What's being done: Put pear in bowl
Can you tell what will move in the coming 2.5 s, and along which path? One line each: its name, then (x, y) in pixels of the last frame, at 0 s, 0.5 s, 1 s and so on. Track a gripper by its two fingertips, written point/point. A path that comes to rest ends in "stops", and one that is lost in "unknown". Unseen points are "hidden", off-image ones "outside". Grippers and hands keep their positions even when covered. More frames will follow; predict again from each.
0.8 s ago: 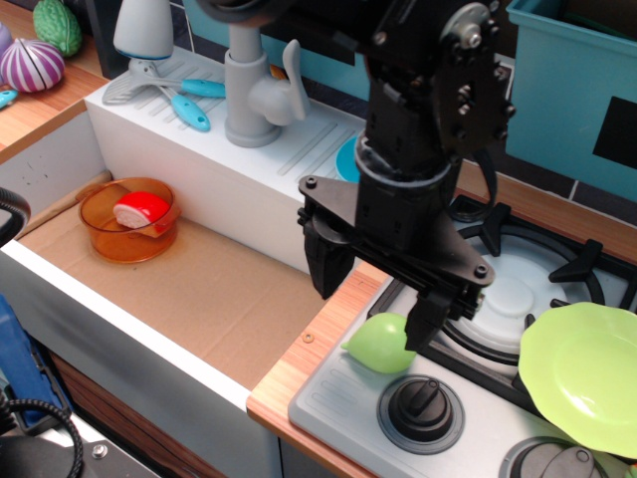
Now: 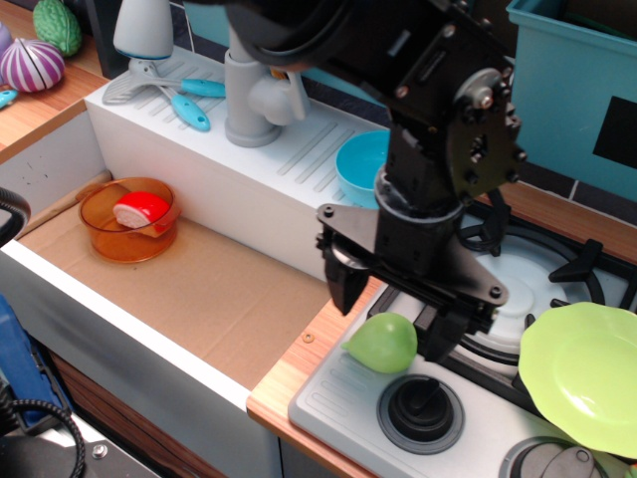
green toy pear: (382, 343) (382, 343) (374, 340) (354, 284) (362, 192) (359, 167)
black robot gripper: (344, 314)/(432, 361) (334, 334)/(416, 383) (335, 343)/(406, 381) (320, 291)/(385, 324) (331, 196)/(384, 230) (334, 171)/(378, 206)

